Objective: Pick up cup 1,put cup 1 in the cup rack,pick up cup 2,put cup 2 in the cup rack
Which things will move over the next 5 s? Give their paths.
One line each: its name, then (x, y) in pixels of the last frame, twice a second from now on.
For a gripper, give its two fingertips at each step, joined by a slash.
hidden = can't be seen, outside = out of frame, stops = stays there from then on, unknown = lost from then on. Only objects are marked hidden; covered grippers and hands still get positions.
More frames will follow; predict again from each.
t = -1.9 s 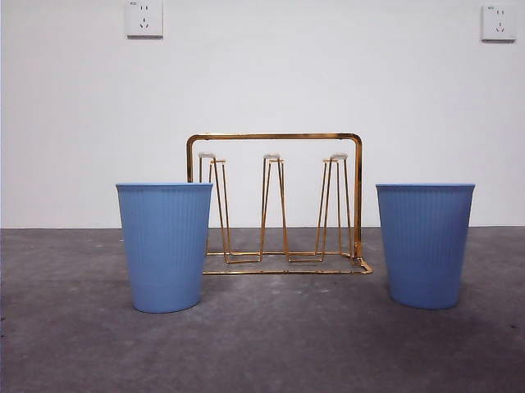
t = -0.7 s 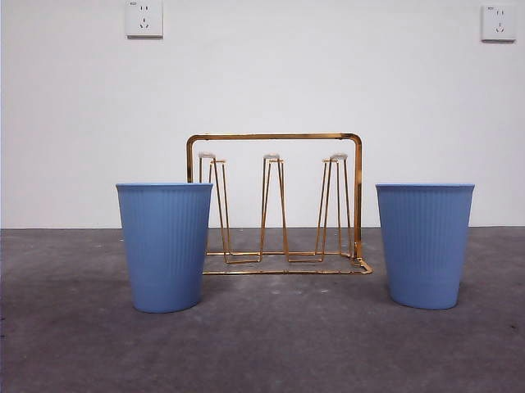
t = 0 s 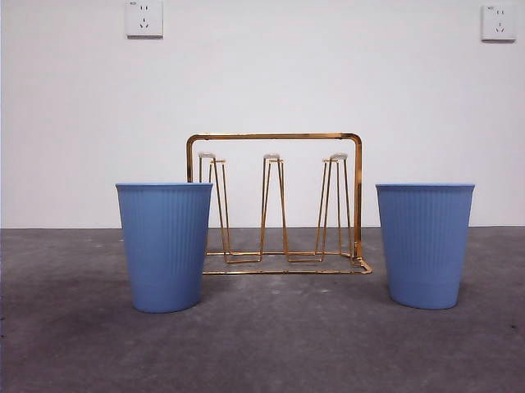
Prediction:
blue ribbed cup: (425, 242) (425, 242) (425, 242) (425, 242) (425, 242) (422, 229) (392, 15) hidden hidden hidden hidden
right gripper: outside outside (458, 70)/(517, 91) (419, 173)/(485, 190) (440, 223)/(470, 233) (456, 214)/(463, 219) outside outside outside outside outside

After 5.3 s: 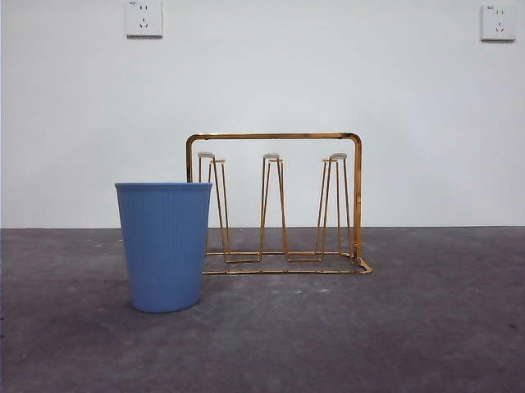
blue ribbed cup: hidden hidden hidden hidden hidden (374, 11) (367, 26) (344, 59) (346, 102) (342, 123) (341, 152)
left gripper: outside outside outside outside outside (335, 7)/(413, 0) (332, 26)/(405, 20) (313, 65)/(377, 57) (315, 108)/(378, 102) (313, 128)/(372, 124) (313, 156)/(371, 156)

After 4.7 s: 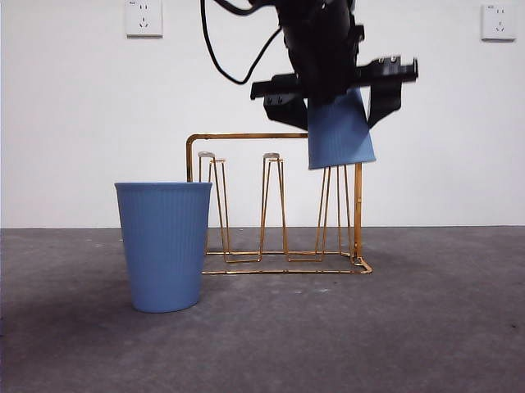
blue ribbed cup: (339, 128) (342, 163) (341, 190) (347, 201) (349, 202) (348, 202) (343, 200) stops
left gripper: (311, 132)/(369, 129) (314, 167)/(372, 168) (313, 189)/(371, 192) (318, 203)/(378, 203) (319, 220)/(391, 217) (316, 241)/(398, 238) (316, 236)/(406, 221) (291, 165)/(389, 132) outside outside outside

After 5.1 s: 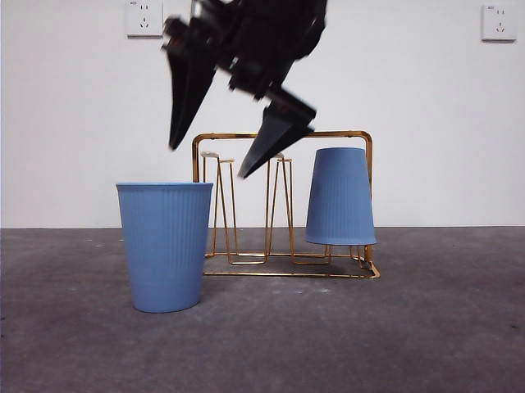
blue ribbed cup: (165, 244) (165, 244) (161, 229) hidden hidden hidden hidden hidden hidden hidden hidden
right gripper: (172, 149)/(241, 178) (179, 210)/(224, 231) (193, 226)/(204, 233) outside outside outside outside outside outside outside outside

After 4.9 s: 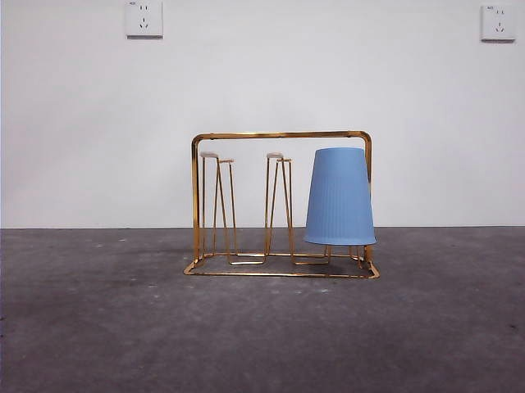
blue ribbed cup: hidden hidden hidden (178, 35) (196, 80) (206, 127) (207, 172) (206, 196) stops
left gripper: outside outside outside (144, 23)/(218, 21) (167, 76)/(235, 79) (180, 122)/(243, 127) (184, 164)/(244, 173) (182, 188)/(242, 198) (177, 201)/(238, 209) (154, 238)/(220, 243) (112, 165)/(185, 146)

